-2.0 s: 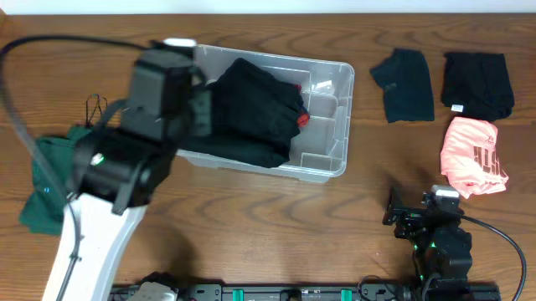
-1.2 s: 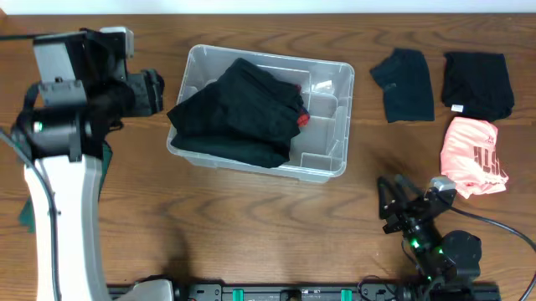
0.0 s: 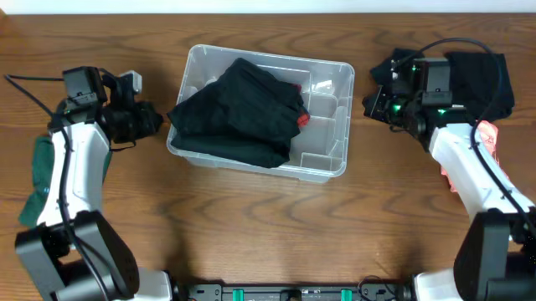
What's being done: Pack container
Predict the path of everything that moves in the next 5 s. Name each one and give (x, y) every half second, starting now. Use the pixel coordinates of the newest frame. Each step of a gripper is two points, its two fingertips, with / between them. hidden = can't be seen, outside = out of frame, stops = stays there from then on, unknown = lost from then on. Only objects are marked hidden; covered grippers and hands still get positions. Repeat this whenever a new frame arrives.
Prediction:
robot's left gripper: (159, 116)/(159, 116) (169, 128)/(169, 128) (178, 140)/(179, 140) (155, 133)/(156, 132) (101, 120)/(102, 120) (82, 126)/(132, 113) stops
robot's right gripper: (364, 101)/(364, 101) (353, 89)/(353, 89) (347, 79)/(347, 79) (363, 81)/(363, 81) (413, 101)/(413, 101) (455, 134)/(485, 146) (501, 143)/outside (516, 158)/outside (492, 163)/(515, 189) (487, 163)/(509, 188) (486, 145)/(502, 165)

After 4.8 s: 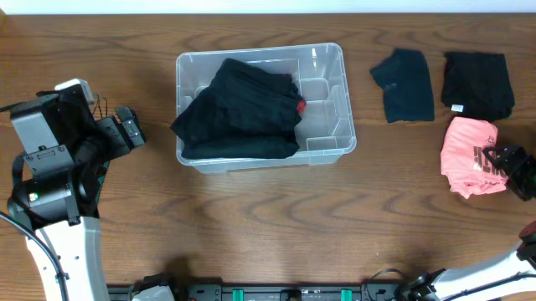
pink printed shirt: (472, 157) (462, 154) (453, 152) (431, 115) (405, 68) (351, 41) (307, 72) (306, 98) (313, 98) (315, 103) (315, 105)
robot's right gripper: (489, 151)/(507, 174) (471, 142)/(484, 158) (470, 157)/(470, 157) (481, 144)/(481, 144) (463, 78)/(464, 78) (351, 27)/(351, 27) (307, 65)/(308, 66) (314, 92)/(314, 93) (325, 90)/(325, 90) (313, 64)/(350, 78) (325, 52)/(325, 52)

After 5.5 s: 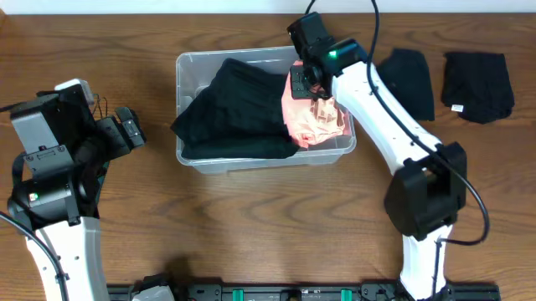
black cloth with white tag: (477, 86) (477, 86) (477, 86) (477, 86) (477, 86) (477, 86) (477, 86) (477, 86) (477, 86) (476, 86) (467, 83)
robot's right gripper: (310, 89)/(310, 89) (309, 99)/(309, 99) (308, 87)/(308, 87) (298, 103)/(298, 103) (298, 114)/(298, 114) (300, 112)/(300, 112) (404, 48)/(404, 48) (480, 64)/(520, 83) (499, 79)/(528, 99) (507, 60)/(532, 80) (505, 80)/(523, 103)

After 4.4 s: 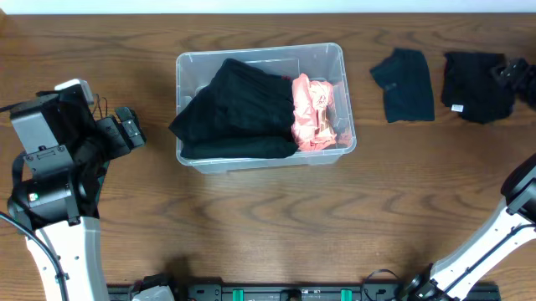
black cloth with white tag: (477, 86) (468, 83) (459, 80) (455, 74) (468, 54) (481, 33) (381, 14) (301, 44) (292, 80) (301, 98) (314, 104)
dark blue folded cloth: (405, 84) (400, 84) (395, 84) stops
robot's right gripper: (501, 66)/(526, 86) (509, 77)/(529, 100) (491, 72)/(505, 93) (469, 85)/(470, 86) (473, 85)/(474, 86) (512, 30)/(512, 31) outside (305, 37)/(307, 37) (295, 83)/(296, 83) (316, 97)/(318, 97) (325, 103)/(338, 105)

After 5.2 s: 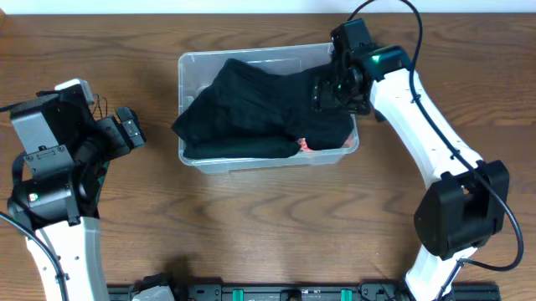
robot's right gripper: (314, 104)/(347, 108) (348, 51)/(348, 51) (324, 102)/(324, 102) (320, 112)/(320, 112) (319, 116)/(319, 116) (402, 61)/(402, 61) (452, 106)/(463, 113) (429, 119)/(450, 146) (418, 114)/(432, 139) (415, 103)/(427, 127) (399, 86)/(414, 111)

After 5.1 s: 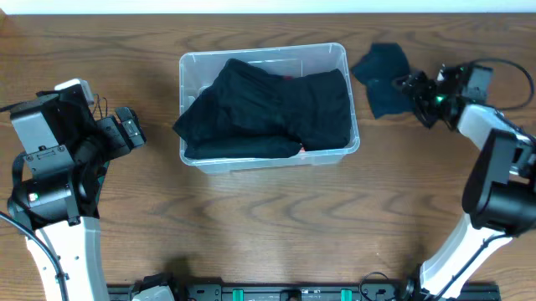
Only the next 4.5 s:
dark blue folded cloth: (384, 79) (378, 72) (385, 53) (391, 33) (345, 37) (317, 55) (310, 77) (310, 91) stops
robot's right gripper: (394, 82)/(411, 106) (398, 95)/(398, 96) (407, 81)/(407, 81) (423, 31)/(423, 31) (336, 40)/(337, 40) (306, 59)/(307, 59) (314, 93)/(315, 93) (324, 117)/(324, 118) (319, 108)/(340, 138) (343, 88)/(343, 88)

